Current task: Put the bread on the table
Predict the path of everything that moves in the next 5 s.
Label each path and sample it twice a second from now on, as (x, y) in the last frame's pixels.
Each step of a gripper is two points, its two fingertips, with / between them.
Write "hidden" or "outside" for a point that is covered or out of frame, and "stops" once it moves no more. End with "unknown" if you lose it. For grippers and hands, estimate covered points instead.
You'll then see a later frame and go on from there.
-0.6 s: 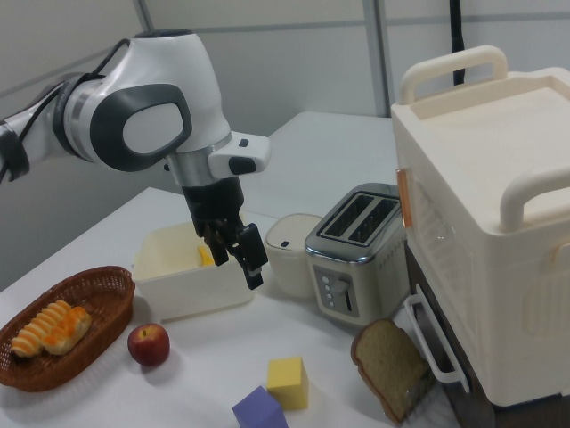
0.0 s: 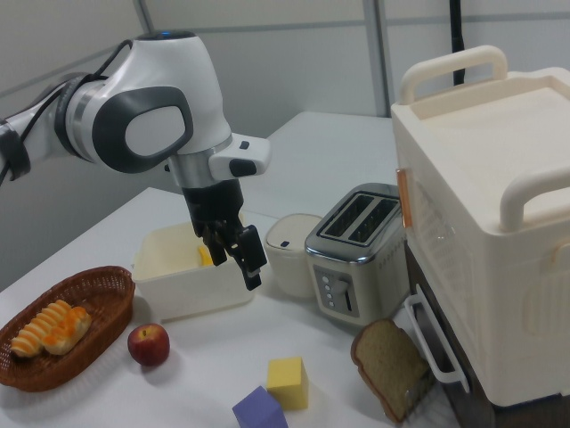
golden oblong bread bun: (67, 331) (67, 331) (67, 331) (67, 331) (67, 331) (67, 330) (68, 329) (69, 327) (73, 326) (77, 325) (83, 327)
gripper: (254, 286)/(223, 264) (254, 287)/(220, 266) (252, 291)/(217, 272) (183, 268)/(149, 254) (113, 277)/(84, 267) (82, 309)/(60, 299) (79, 336)/(62, 325) (74, 337)/(66, 330) (69, 294)/(69, 293) (112, 280)/(104, 275) (79, 294)/(57, 282)

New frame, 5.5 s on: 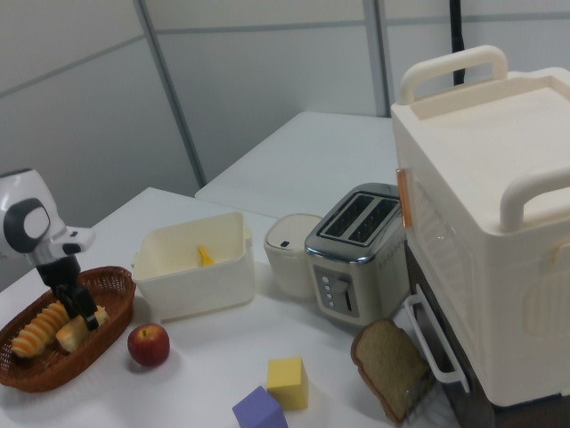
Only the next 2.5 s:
golden oblong bread bun: (82, 328) (80, 329) (106, 316) (139, 310) (169, 352) (174, 359)
gripper: (93, 327)/(75, 316) (91, 334)/(75, 323) (87, 301)/(83, 299) (149, 305)/(145, 304) (190, 307)/(161, 294) (242, 304)/(206, 286)

